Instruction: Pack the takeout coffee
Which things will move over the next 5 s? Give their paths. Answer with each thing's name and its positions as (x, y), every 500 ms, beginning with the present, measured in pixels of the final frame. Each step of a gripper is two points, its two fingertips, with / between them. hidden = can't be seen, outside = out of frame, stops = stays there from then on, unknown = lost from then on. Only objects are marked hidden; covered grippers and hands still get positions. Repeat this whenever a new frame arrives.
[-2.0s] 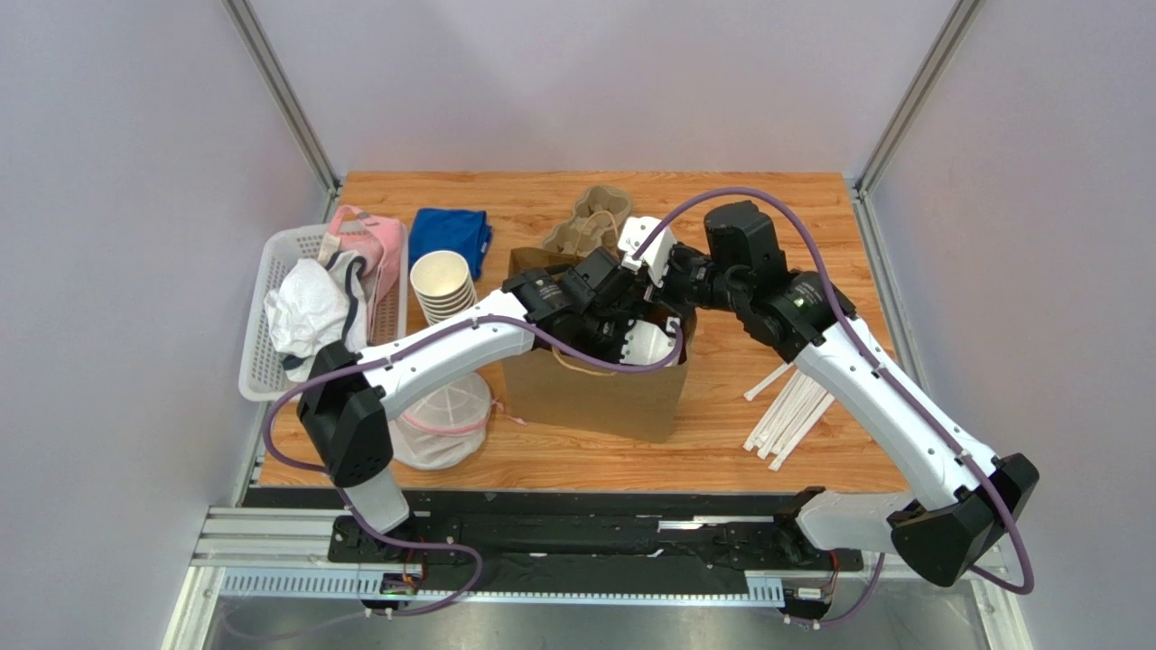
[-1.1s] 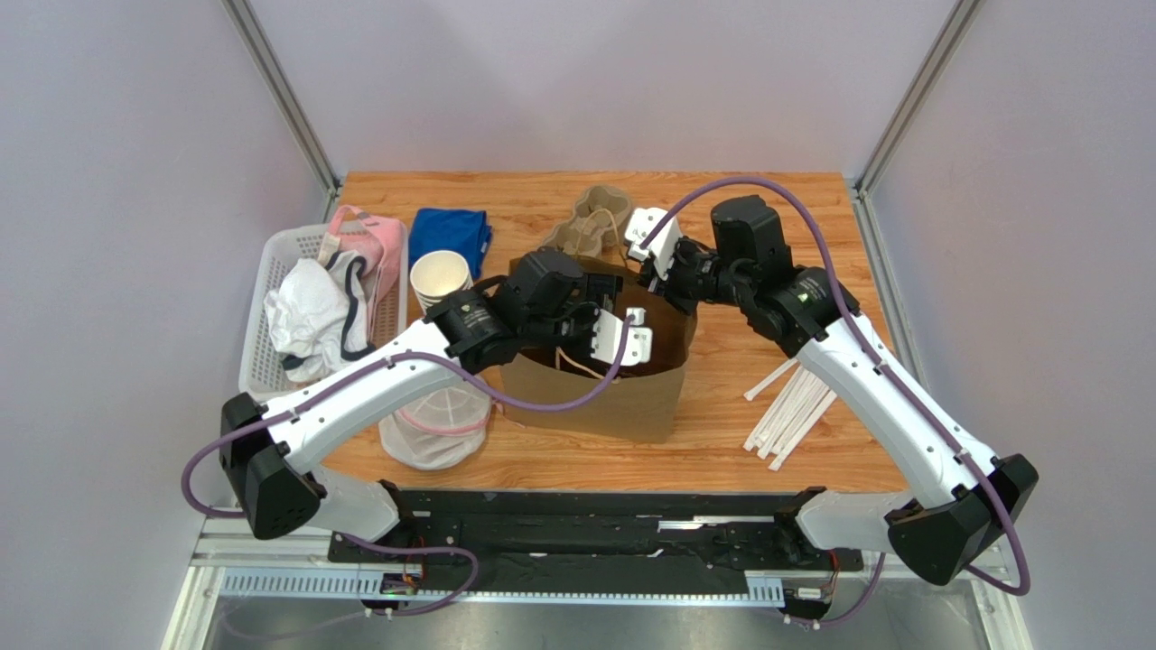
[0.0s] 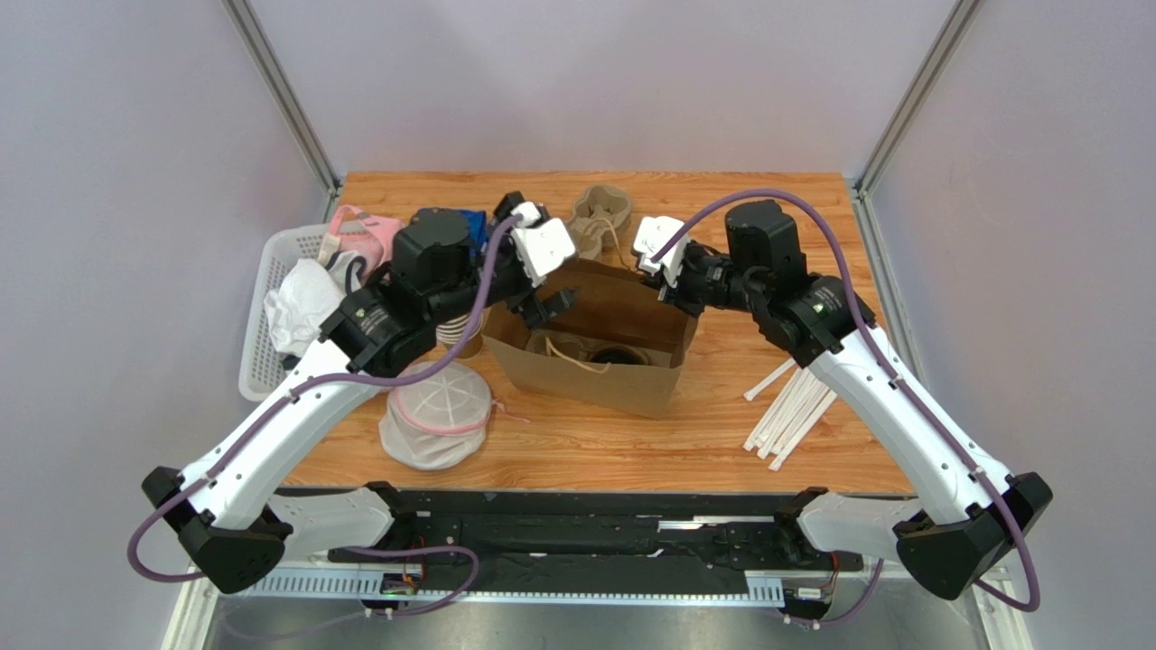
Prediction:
robot's left gripper: (549, 228)/(579, 286) (503, 176)/(553, 221) (503, 182)/(551, 223) (508, 195)/(554, 231) (501, 188)/(548, 222) (486, 182)/(533, 207) (472, 207)/(517, 223) (474, 229)/(517, 240) (477, 227)/(518, 233) stops
robot's right gripper: (642, 281)/(642, 280) (640, 285)/(640, 284) (639, 303)/(639, 302) (628, 281)/(630, 276) (626, 254)/(645, 208) (756, 290)/(784, 243) (775, 399)/(773, 368) (762, 389)/(753, 363) (761, 391)/(751, 370) (760, 383)/(760, 382) (765, 353)/(764, 353)

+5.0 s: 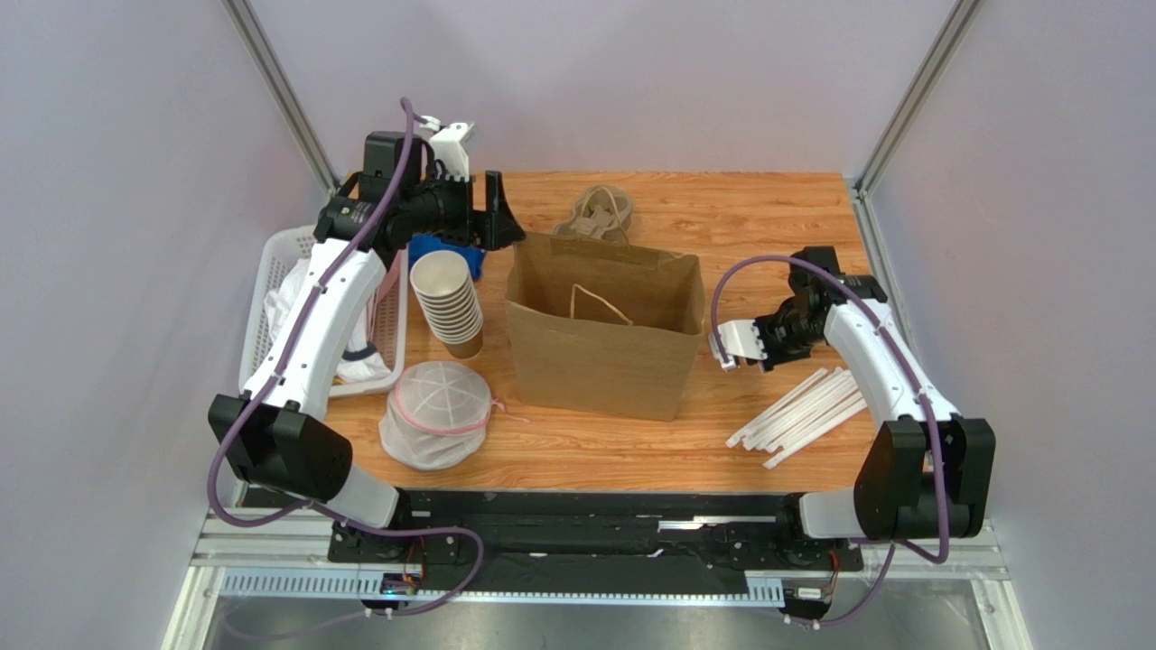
white wrapped straw: (782, 404) (784, 376) (784, 372) (784, 372) (791, 381) (800, 346) (792, 191) (639, 223) (595, 252) hidden hidden
robot's left gripper: (484, 227)/(522, 234) (485, 231)/(523, 237) (483, 233)/(522, 239) (483, 234)/(521, 240) (483, 234)/(521, 241) (484, 234)/(522, 241) (467, 231)/(507, 240) (460, 223)/(502, 235) (454, 227)/(498, 239) (452, 227)/(496, 239) (444, 216)/(490, 230)
robot's right gripper: (765, 353)/(764, 353) (760, 366)/(758, 356) (762, 367)/(760, 357) (769, 379)/(767, 368) (769, 383)/(768, 379) (777, 347)/(777, 346) (783, 179)/(783, 178) (632, 199)/(633, 198) (570, 223)/(571, 222) (579, 279)/(587, 260) (582, 252)/(616, 197)

